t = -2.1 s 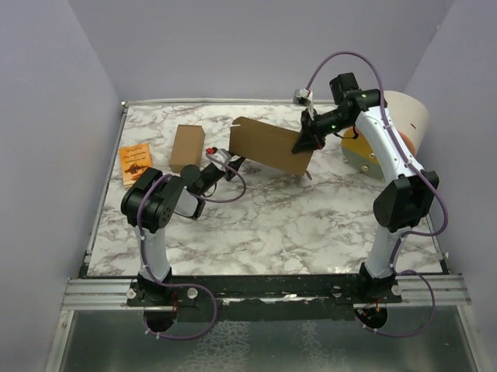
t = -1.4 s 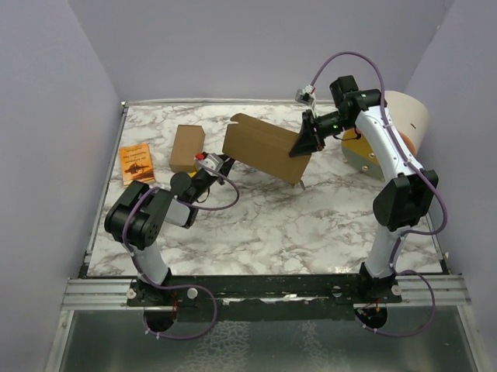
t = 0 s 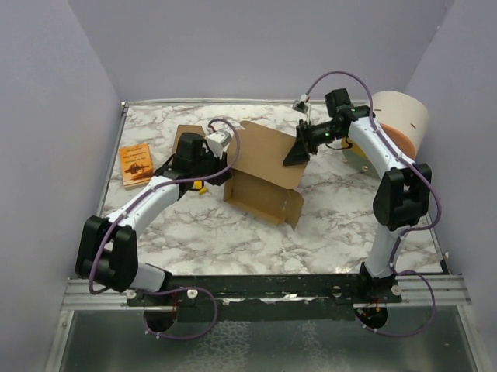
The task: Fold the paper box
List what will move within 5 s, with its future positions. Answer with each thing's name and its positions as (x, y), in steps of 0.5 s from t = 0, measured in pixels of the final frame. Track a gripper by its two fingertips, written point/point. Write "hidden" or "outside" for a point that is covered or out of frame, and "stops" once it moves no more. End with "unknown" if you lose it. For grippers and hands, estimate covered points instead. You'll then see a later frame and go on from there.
brown cardboard box with lid: (264, 173) (267, 181) (269, 186) (269, 191) (269, 192) (269, 192) (270, 196) (271, 198) (271, 198) (272, 196) (273, 192)
robot's left gripper: (230, 175)/(232, 175) (233, 185)/(234, 186) (234, 188)/(236, 188) (235, 190)/(237, 190) (236, 192)/(238, 193) (237, 195)/(238, 195) (235, 200)/(238, 200) (235, 205)/(239, 206) (236, 204)/(239, 205) (237, 201)/(238, 202) (236, 195)/(240, 197)
robot's right gripper: (283, 163)/(285, 156) (299, 155)/(305, 145) (303, 186)/(309, 173) (300, 193)/(309, 186) (296, 190)/(299, 192) (296, 189)/(297, 189) (297, 191)/(297, 192) (297, 191)/(298, 191) (297, 190)/(298, 190) (298, 189)/(298, 189) (299, 186)/(299, 186)

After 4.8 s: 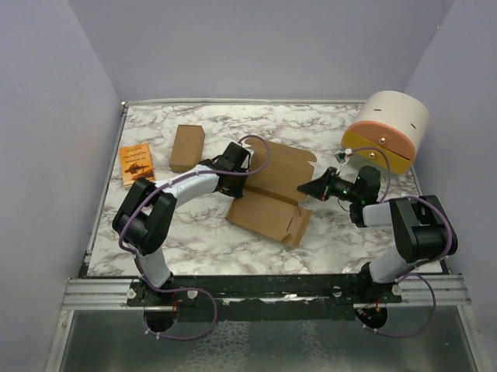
robot's left gripper: (238, 195)/(240, 196) (233, 196)/(239, 198) (235, 198)/(238, 199) (237, 204)/(238, 204) (234, 201)/(239, 202) (232, 204)/(239, 205) (235, 212)/(235, 212) (235, 209)/(235, 209) (229, 199)/(238, 201) (232, 203)/(236, 203) (236, 204)/(236, 204)

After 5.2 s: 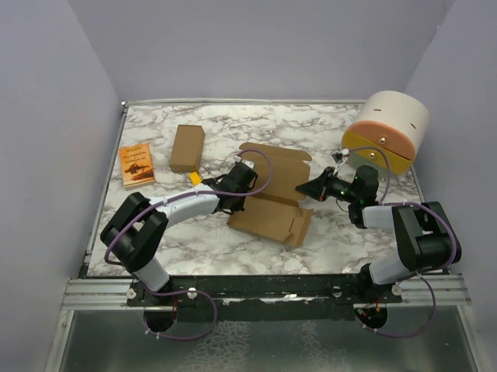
brown cardboard box with lid: (273, 195) (271, 192) (269, 188) (269, 182) (270, 190) (268, 187) (263, 179) (263, 180) (266, 176) (268, 173) (267, 179)
robot's left gripper: (235, 204)/(235, 204) (226, 195)/(234, 196) (205, 171)/(226, 175) (213, 165)/(228, 177) (231, 176)/(233, 181) (233, 179)/(233, 179) (229, 178)/(229, 178) (230, 178)/(230, 178) (232, 179)/(232, 179) (241, 174)/(241, 174) (242, 176)/(242, 177)
robot's right gripper: (297, 187)/(297, 186) (297, 185)/(297, 184) (294, 177)/(294, 177) (296, 168)/(295, 167) (297, 173)/(297, 172) (300, 177)/(297, 161) (306, 190)/(312, 175) (305, 182)/(309, 176) (303, 178)/(304, 177) (300, 169)/(301, 168) (294, 178)/(295, 176)

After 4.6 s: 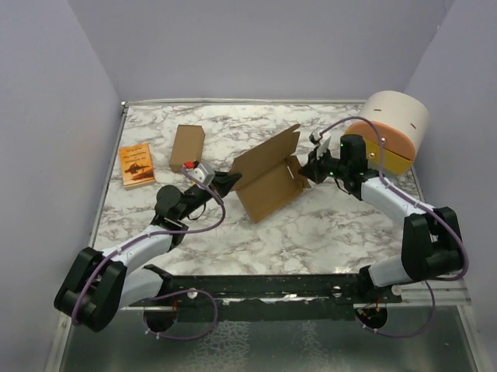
brown cardboard box with lid: (268, 174) (267, 181) (266, 186) (266, 189) stops
robot's left gripper: (242, 174)/(242, 174) (241, 178)/(241, 178) (240, 180)/(240, 180) stops
robot's right gripper: (298, 171)/(299, 170) (293, 178)/(294, 177) (285, 185)/(289, 182) (286, 187)/(289, 185) (286, 190)/(288, 188) (285, 192)/(286, 192) (288, 191)/(289, 191) (290, 190)/(291, 189) (287, 193)/(290, 190) stops

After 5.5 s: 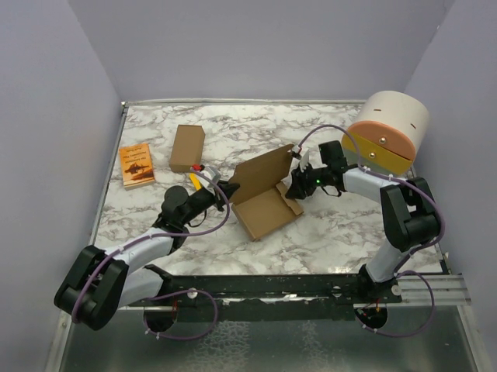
robot's left gripper: (239, 183)/(239, 183) (239, 184)/(239, 184) (240, 184)/(240, 184) (239, 185)/(239, 185) (237, 186)/(237, 186) (237, 186)/(237, 186) (237, 186)/(237, 186) (237, 185)/(237, 185) (236, 188)/(236, 188) (236, 190)/(236, 190) (234, 192)/(234, 192)
robot's right gripper: (286, 196)/(289, 191) (285, 196)/(288, 192) (286, 195)/(288, 192) (287, 199)/(289, 196) (286, 201)/(290, 197) (288, 205)/(291, 201) (288, 203)/(289, 201) (285, 204)/(288, 200) (285, 200)/(286, 198) (284, 198)/(285, 197) (282, 197)/(284, 193)

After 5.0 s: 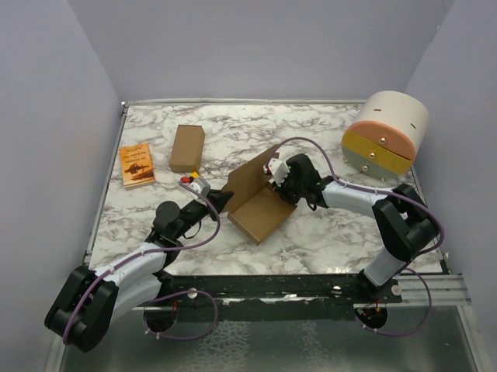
brown cardboard box with lid: (258, 195) (259, 195) (259, 194) (260, 195) (259, 193) (258, 186) stops
small yellow block: (196, 181) (196, 181) (196, 181) (196, 181) (197, 182) (199, 184) (200, 185) (200, 185) (200, 185) (193, 193) (189, 198)
robot's left gripper: (234, 192)/(234, 192) (233, 190)/(233, 190) (234, 191)/(234, 191) (234, 191)/(234, 191) (232, 181)/(233, 182) (224, 153)/(237, 164) (183, 151)/(207, 152) (185, 183)/(195, 178) (185, 181)/(199, 174) (191, 182)/(197, 180) (186, 187)/(192, 184)
robot's right gripper: (282, 197)/(284, 193) (281, 196)/(284, 192) (282, 193)/(283, 191) (280, 190)/(289, 178) (293, 187)/(301, 170) (296, 183)/(304, 166) (295, 174)/(299, 157) (300, 174)/(307, 159) (300, 173)/(308, 159) (300, 175)/(308, 162) (299, 177)/(304, 164)

